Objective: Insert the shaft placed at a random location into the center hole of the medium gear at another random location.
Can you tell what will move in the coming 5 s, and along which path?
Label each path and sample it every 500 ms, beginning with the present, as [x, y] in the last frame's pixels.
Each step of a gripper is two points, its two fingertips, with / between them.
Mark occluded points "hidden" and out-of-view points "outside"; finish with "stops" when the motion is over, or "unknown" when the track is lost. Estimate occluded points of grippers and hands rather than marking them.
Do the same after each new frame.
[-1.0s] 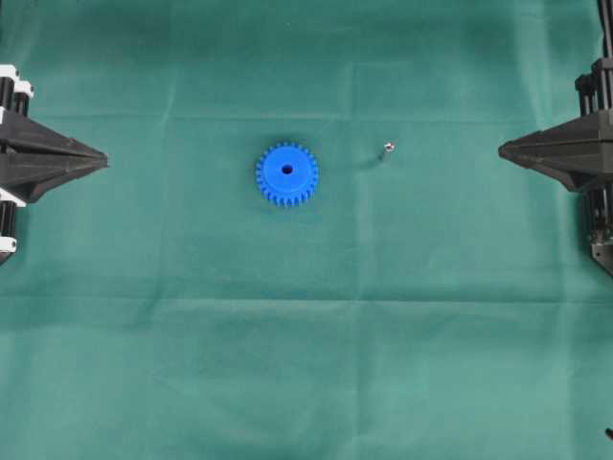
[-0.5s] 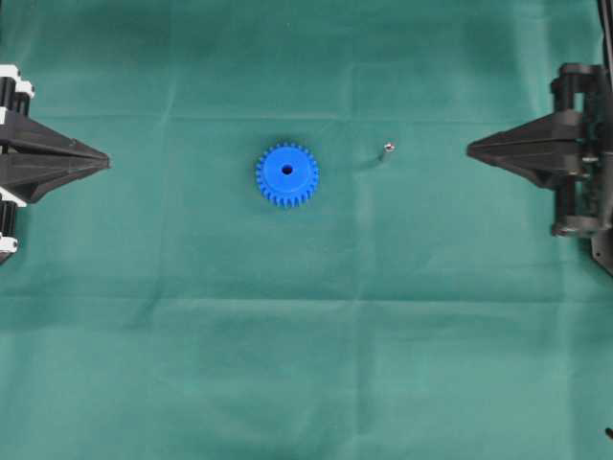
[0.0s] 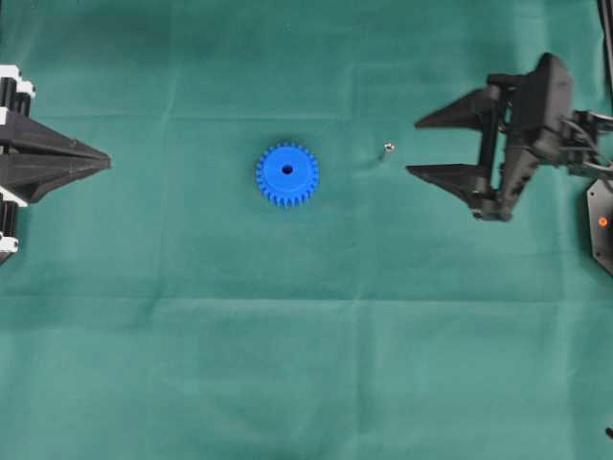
small metal shaft: [387, 152] [387, 152] [387, 152] [385, 152] [372, 148] [356, 144] [325, 142] [291, 149] [287, 154] stops
robot's right gripper: [402, 174]/[411, 118] [384, 172]/[395, 125] [376, 171]/[387, 131] [381, 152]/[383, 145] [379, 141]/[382, 133] [378, 133]/[380, 125] [317, 138]/[319, 130] [282, 143]/[284, 134] [279, 152]/[280, 143] [274, 153]/[276, 145] [279, 146]/[281, 138]

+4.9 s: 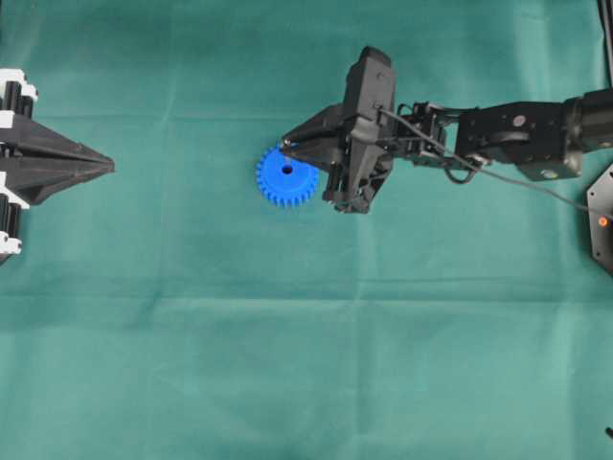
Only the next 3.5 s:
small metal shaft: [286, 150] [286, 161] [286, 162] [286, 160] [287, 162] [288, 165] stops
robot's right gripper: [278, 147]/[279, 139] [278, 160]/[280, 151] [277, 160]/[279, 152] [276, 158]/[278, 149] [279, 159]/[280, 150] [281, 167]/[283, 159] [281, 167]/[283, 159] [277, 189]/[288, 136]

